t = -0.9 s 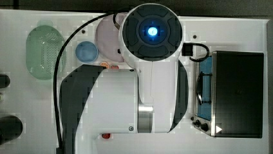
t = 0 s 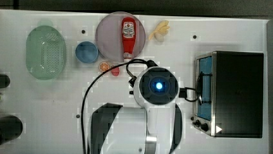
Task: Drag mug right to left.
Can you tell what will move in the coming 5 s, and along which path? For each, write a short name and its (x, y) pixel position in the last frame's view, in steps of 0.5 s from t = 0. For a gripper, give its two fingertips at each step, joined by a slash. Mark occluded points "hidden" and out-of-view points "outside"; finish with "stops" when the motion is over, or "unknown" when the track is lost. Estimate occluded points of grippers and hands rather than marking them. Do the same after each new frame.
green mug: hidden hidden (153, 102) (152, 102) (150, 101) (144, 99) (132, 99) (119, 100) (110, 99) (100, 97) (89, 95)
gripper: (155, 105)/(137, 87) (150, 108)/(132, 98) (148, 99)/(130, 96) (145, 100)/(133, 98) (140, 99)/(134, 98) (133, 96)/(127, 96) (121, 97)/(116, 97) (109, 97)/(103, 97) (100, 98)/(95, 97) (89, 96)/(83, 96) (79, 94)/(73, 94)

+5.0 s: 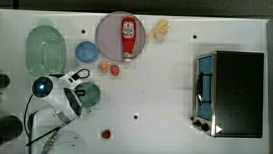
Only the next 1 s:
green mug: (88, 95) (78, 96) (74, 97)
gripper: (79, 94)/(73, 94) (70, 96)/(63, 96) (65, 96)/(54, 95)

